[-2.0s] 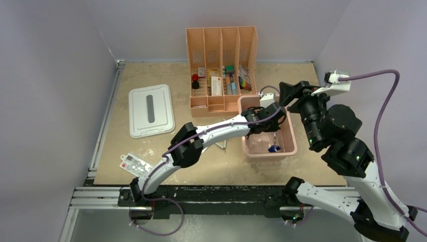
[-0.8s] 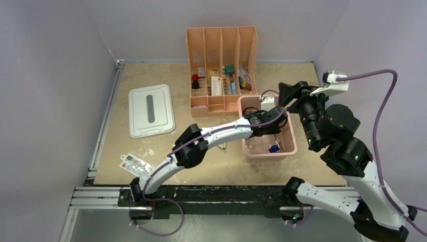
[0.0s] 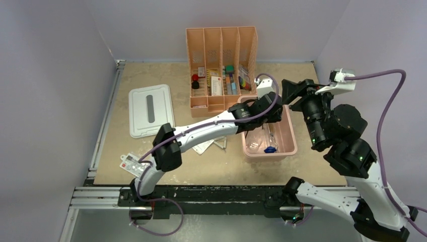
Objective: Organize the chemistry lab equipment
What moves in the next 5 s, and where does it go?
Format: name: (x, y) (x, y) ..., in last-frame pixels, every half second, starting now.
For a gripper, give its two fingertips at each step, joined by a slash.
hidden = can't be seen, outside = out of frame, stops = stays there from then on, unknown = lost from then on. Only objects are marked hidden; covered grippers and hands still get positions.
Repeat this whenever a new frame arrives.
thin wire test tube brush: hidden (213, 129) (213, 129) (213, 129) (213, 129) (213, 129) (213, 129) (213, 129) (212, 129) (211, 120) (222, 112)
robot's left gripper: (275, 113)/(281, 112) (215, 97)/(228, 92) (173, 110)/(186, 102) (148, 112)/(160, 100) (137, 120)/(149, 106) (137, 121)/(150, 108) (138, 122)/(151, 109) (140, 122)/(153, 109) (142, 122)/(155, 110) (147, 120)/(161, 108) (165, 110)/(178, 102)
robot's right gripper: (283, 78)/(297, 80) (264, 80)/(280, 80) (222, 101)/(235, 98) (203, 116)/(210, 115) (206, 122)/(212, 124) (210, 125)/(216, 127) (212, 123)/(217, 126) (214, 126)/(217, 127) (215, 127)/(215, 127) (211, 112)/(211, 112) (221, 88)/(221, 88)

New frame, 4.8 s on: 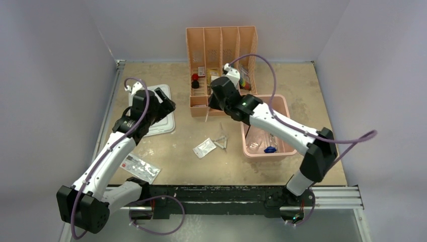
thin wire test tube brush: (209, 110) (249, 117) (270, 123) (271, 127) (272, 129) (274, 129) (275, 127) (276, 127) (276, 127) hidden hidden
robot's left gripper: (160, 113)/(174, 103) (171, 108)/(184, 101) (177, 107)/(189, 100) (181, 105)/(192, 98) (181, 104)/(193, 97) (180, 105)/(193, 100) (180, 106)/(194, 100) (180, 106)/(194, 100) (172, 118)/(186, 111) (169, 133)/(181, 125) (175, 145)/(184, 136)
robot's right gripper: (211, 99)/(211, 99) (254, 84)/(254, 84) (275, 117)/(275, 117) (273, 126)/(273, 126) (272, 130)/(272, 130) (275, 129)/(276, 129) (276, 114)/(282, 113) (246, 95)/(256, 93) (204, 120)/(214, 116) (202, 136)/(208, 132) (204, 146)/(208, 143)

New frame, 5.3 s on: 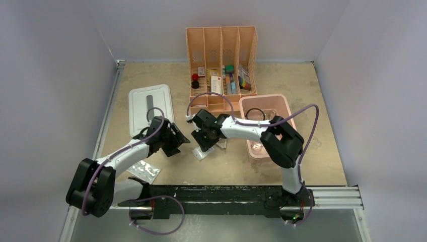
small white plastic packet: (204, 150) (199, 152) (198, 150) (199, 137) (205, 120) (205, 129) (210, 125) (236, 109) (268, 114) (264, 134) (258, 139)
robot's left gripper: (180, 150)/(189, 141) (189, 153)/(195, 147) (191, 150)/(192, 150) (193, 131)/(194, 130) (202, 114)/(202, 114) (202, 122)/(202, 122) (200, 118)/(202, 120) (193, 105)/(203, 110) (193, 102)/(204, 104) (192, 105)/(204, 104) (191, 106)/(203, 105)
robot's right gripper: (203, 151)/(207, 147) (200, 152)/(203, 150) (198, 152)/(201, 150) (204, 126)/(211, 122) (208, 116)/(216, 107) (208, 125)/(210, 121) (207, 124)/(207, 124) (241, 104)/(241, 104) (276, 115)/(276, 115) (265, 137)/(265, 137) (257, 136)/(263, 138)

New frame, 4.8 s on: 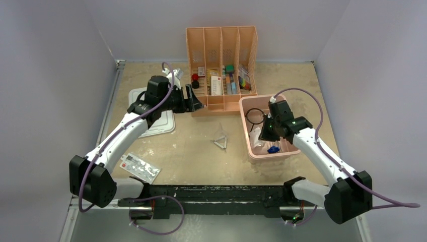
clear plastic pipette: (223, 130) (223, 130) (223, 130) (223, 130) (223, 130) (223, 130) (222, 129) (219, 126) (243, 123) (273, 120) (279, 127)
robot's left gripper: (191, 107)/(203, 106) (190, 106)/(203, 105) (185, 109)/(198, 106) (169, 117)/(182, 108) (162, 119)/(176, 109) (161, 119)/(175, 109) (162, 119)/(176, 110) (162, 119)/(176, 110) (168, 115)/(181, 106) (175, 112)/(187, 104) (179, 111)/(192, 103)
robot's right gripper: (260, 138)/(260, 138) (260, 128)/(269, 130) (247, 111)/(257, 110) (215, 114)/(225, 112) (215, 128)/(225, 126) (218, 125)/(223, 124) (219, 129)/(221, 128) (215, 125)/(216, 125) (221, 100)/(222, 100) (276, 95)/(277, 95) (279, 126)/(280, 126)

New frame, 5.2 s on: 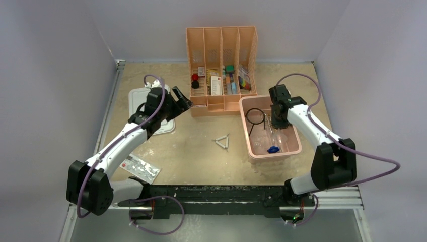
robot's left gripper: (179, 110)/(192, 103) (181, 111)/(193, 103) (181, 110)/(194, 102) (179, 108)/(192, 101) (159, 115)/(173, 104) (149, 117)/(162, 105) (149, 117)/(162, 105) (149, 117)/(162, 105) (146, 118)/(159, 105) (148, 117)/(161, 105) (152, 117)/(165, 105)
robot's right gripper: (279, 128)/(280, 128) (281, 129)/(281, 129) (278, 126)/(283, 126) (258, 100)/(266, 99) (214, 127)/(220, 124) (216, 143)/(221, 139) (217, 146)/(221, 143) (217, 144)/(217, 144) (209, 116)/(209, 116) (254, 101)/(254, 101) (265, 130)/(265, 130)

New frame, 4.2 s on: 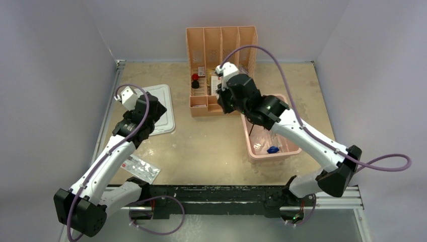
pink plastic bin: (270, 127) (270, 127) (270, 127) (270, 127) (270, 127) (270, 127) (269, 127) (262, 127) (243, 127) (234, 127) (229, 128)
clear graduated cylinder with blue base: (272, 136) (272, 136) (272, 136) (272, 136) (272, 136) (272, 136) (271, 136) (263, 136) (247, 137) (239, 137) (234, 137)
thin wire test tube brush: (276, 127) hidden hidden hidden (276, 127) (276, 127) (275, 127) (268, 128) (252, 129) (243, 129) (239, 129)
small white plastic packet: (260, 143) (260, 143) (260, 143) (260, 143) (260, 143) (260, 143) (259, 143) (250, 143) (232, 143) (223, 144) (219, 144)
clear plastic pipette: (280, 136) (280, 136) (280, 136) (280, 136) (280, 136) (280, 136) (279, 136) (272, 137) (255, 138) (247, 138) (242, 138)
white clay triangle: hidden hidden hidden (260, 142) (260, 142) (260, 142) (259, 142) (251, 142) (232, 142) (223, 142) (219, 142)
black metal support ring: (255, 120) (255, 120) (255, 120) (255, 120) (255, 120) (255, 120) (254, 120) (247, 120) (230, 120) (221, 120) (216, 120)
robot's left gripper: (146, 118)/(159, 105) (150, 117)/(163, 105) (153, 116)/(166, 105) (157, 115)/(170, 104) (165, 111)/(177, 101) (176, 109)/(188, 100) (178, 108)/(189, 99) (171, 112)/(183, 103) (168, 115)/(181, 106) (165, 116)/(179, 108) (164, 114)/(174, 109)
robot's right gripper: (220, 100)/(220, 100) (269, 109)/(269, 109) (261, 136)/(261, 136) (255, 140)/(255, 140) (254, 128)/(263, 128) (279, 100)/(296, 104) (278, 117)/(294, 121) (272, 122)/(284, 126) (252, 124)/(263, 127) (239, 122)/(250, 125) (242, 114)/(255, 118)

